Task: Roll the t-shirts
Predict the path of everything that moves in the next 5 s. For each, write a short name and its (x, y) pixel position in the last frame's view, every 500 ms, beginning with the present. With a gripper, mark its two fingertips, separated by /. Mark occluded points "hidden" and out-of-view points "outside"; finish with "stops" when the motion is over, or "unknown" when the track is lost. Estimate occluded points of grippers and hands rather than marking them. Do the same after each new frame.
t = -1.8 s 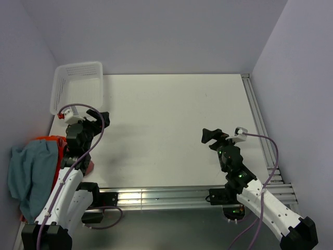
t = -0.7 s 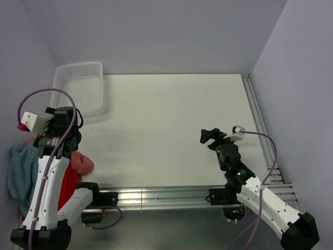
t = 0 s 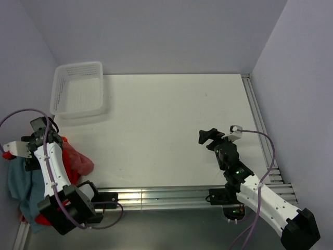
red t-shirt: (55, 181) (55, 176) (55, 171) (58, 160) (63, 138) (69, 123) (73, 122) (96, 124) (127, 122) (148, 112) (134, 110)
blue-grey t-shirt: (33, 177) (36, 178) (39, 176) (33, 157) (33, 132) (34, 112) (37, 106) (74, 109) (114, 108) (134, 96) (119, 87)
robot's left gripper: (43, 166)/(40, 148) (42, 159)/(42, 159) (45, 134)/(45, 134) (32, 125)/(32, 125) (24, 104)/(24, 104) (30, 82)/(30, 82) (31, 75)/(31, 75) (74, 80)/(74, 80) (126, 90)/(126, 90) (143, 72)/(143, 72) (123, 69)/(123, 69)

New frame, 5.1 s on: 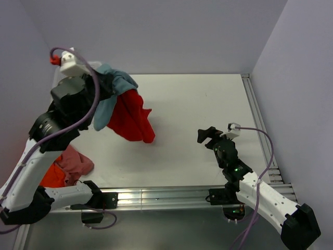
red t-shirt: (129, 117) (109, 155) (114, 159) (114, 159) (117, 160) (126, 163) (128, 164) (128, 164) (141, 157) (169, 132) (175, 107)
blue-grey t-shirt: (112, 92) (101, 130) (106, 139) (107, 140) (110, 141) (121, 143) (123, 144) (123, 144) (116, 140) (100, 146) (89, 151)
robot's left gripper: (111, 75)/(111, 75) (99, 101)/(107, 98) (99, 110)/(112, 104) (98, 115)/(110, 111) (103, 116)/(114, 112) (116, 118)/(124, 115) (130, 122)/(140, 119) (140, 123)/(140, 123) (106, 110)/(106, 110) (60, 118)/(60, 118) (30, 126)/(30, 126)
robot's right gripper: (199, 130)/(213, 134) (194, 131)/(207, 133) (166, 142)/(177, 139) (131, 149)/(142, 145) (134, 148)/(134, 148) (151, 149)/(151, 149) (155, 156)/(155, 156) (154, 156)/(154, 156) (167, 143)/(167, 143) (176, 105)/(176, 105) (182, 66)/(182, 66)

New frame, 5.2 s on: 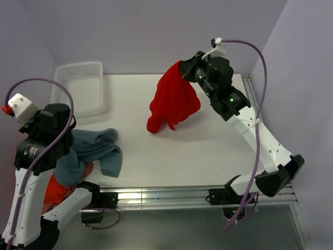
red t-shirt: (173, 98) (166, 114) (163, 118) (162, 119) (162, 119) (162, 119) (162, 119) (162, 119) (162, 119) (163, 119) (166, 122)
blue-grey t-shirt: (86, 153) (85, 152) (83, 152) stops
robot's left gripper: (36, 122)/(36, 122) (36, 127)/(49, 116) (74, 118)/(92, 106) (116, 135)/(131, 129) (118, 144)/(132, 137) (92, 147)/(98, 136) (92, 137)/(102, 125) (117, 135)/(132, 128) (125, 135)/(139, 129) (130, 140)/(139, 137) (134, 129)/(134, 129)
robot's right gripper: (179, 63)/(179, 63) (166, 91)/(178, 93) (171, 113)/(181, 113) (175, 125)/(183, 125) (176, 122)/(184, 123) (176, 121)/(184, 122) (177, 125)/(185, 126) (179, 128)/(187, 130) (179, 136)/(186, 139) (179, 137)/(179, 137) (191, 132)/(191, 132)

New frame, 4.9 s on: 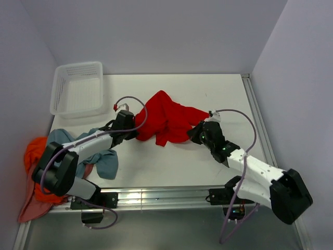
red t-shirt: (168, 120) (157, 133) (160, 136) (158, 134) (158, 134) (158, 134) (160, 134) stops
robot's left gripper: (138, 132)/(138, 132) (115, 112)/(115, 112) (119, 118)/(119, 118) (124, 108)/(124, 108) (129, 104)/(129, 104) (122, 105)/(130, 101) (126, 108)/(136, 104) (131, 119)/(141, 116) (134, 119)/(144, 117) (133, 119)/(143, 117) (124, 121)/(136, 117)
robot's right gripper: (188, 132)/(188, 132) (203, 127)/(203, 127) (205, 124)/(205, 124) (196, 115)/(209, 122) (167, 146)/(175, 146) (148, 160)/(157, 157) (146, 163)/(154, 159) (156, 164)/(156, 164) (156, 164)/(162, 160) (151, 173)/(160, 167) (149, 174)/(156, 170)

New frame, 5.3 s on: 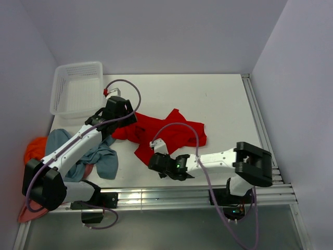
red t-shirt: (161, 135) (162, 134) (163, 133) (164, 136) (164, 139) (164, 140) (164, 140) (161, 135) (168, 130) (177, 128) (177, 129)
robot's left gripper: (123, 121)/(135, 117) (123, 123)/(136, 118) (127, 124)/(140, 120) (127, 124)/(141, 121) (128, 125)/(142, 121) (128, 125)/(142, 121) (126, 126)/(140, 122) (127, 125)/(142, 122) (135, 123)/(150, 123) (130, 123)/(146, 121) (116, 123)/(129, 116)
robot's right gripper: (160, 168)/(160, 168) (188, 142)/(188, 142) (178, 156)/(178, 156) (163, 161)/(163, 161) (166, 190)/(172, 184) (158, 185)/(166, 178) (162, 180)/(162, 180) (181, 141)/(181, 141) (207, 108)/(207, 108) (222, 102)/(222, 102) (221, 103)/(221, 103)

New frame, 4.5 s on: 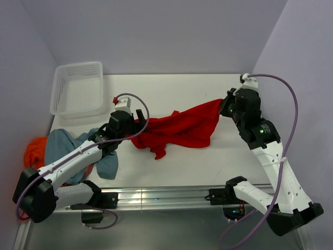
red t-shirt: (177, 128) (177, 129) (177, 129) (176, 130) (176, 129) (173, 127) (172, 111) (176, 108) (176, 114) (178, 128) (171, 136)
robot's left gripper: (130, 123)/(146, 122) (116, 123)/(128, 116) (120, 131)/(130, 124) (124, 130)/(129, 126) (129, 126)/(129, 126) (124, 113)/(124, 113) (107, 85)/(107, 85) (75, 73)/(75, 73) (71, 65)/(71, 65) (28, 62)/(28, 62) (95, 69)/(95, 69)
robot's right gripper: (222, 102)/(222, 102) (221, 103)/(221, 103) (219, 106)/(219, 106) (219, 105)/(219, 105) (218, 105)/(218, 105) (218, 104)/(218, 104) (228, 73)/(228, 73) (260, 72)/(260, 72) (266, 66)/(266, 66) outside (255, 68)/(255, 68)

